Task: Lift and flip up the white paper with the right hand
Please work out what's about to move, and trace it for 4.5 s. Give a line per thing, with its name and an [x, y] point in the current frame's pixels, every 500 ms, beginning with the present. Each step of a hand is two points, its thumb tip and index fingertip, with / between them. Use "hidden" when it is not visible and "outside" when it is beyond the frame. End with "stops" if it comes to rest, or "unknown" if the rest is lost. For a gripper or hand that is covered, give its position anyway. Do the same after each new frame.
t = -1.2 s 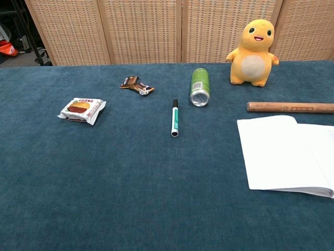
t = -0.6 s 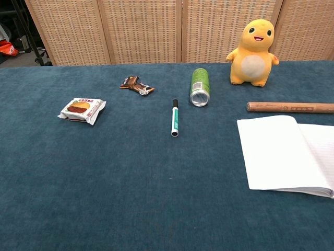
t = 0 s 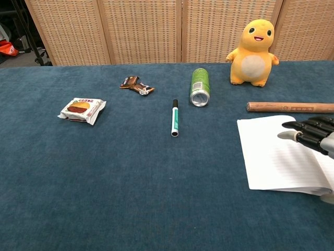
notebook with white lined pages: [290, 156] [290, 156] [290, 156] [290, 156] [291, 152] [293, 140] [302, 128] [314, 116] [321, 118] [322, 114]
five-fingered robot hand: [321, 198]/[278, 135] [302, 200]/[261, 140] [290, 197]/[251, 139] [286, 196]/[248, 140] [283, 188]/[248, 136] [285, 165]/[252, 130] [304, 144]/[271, 118] outside outside outside

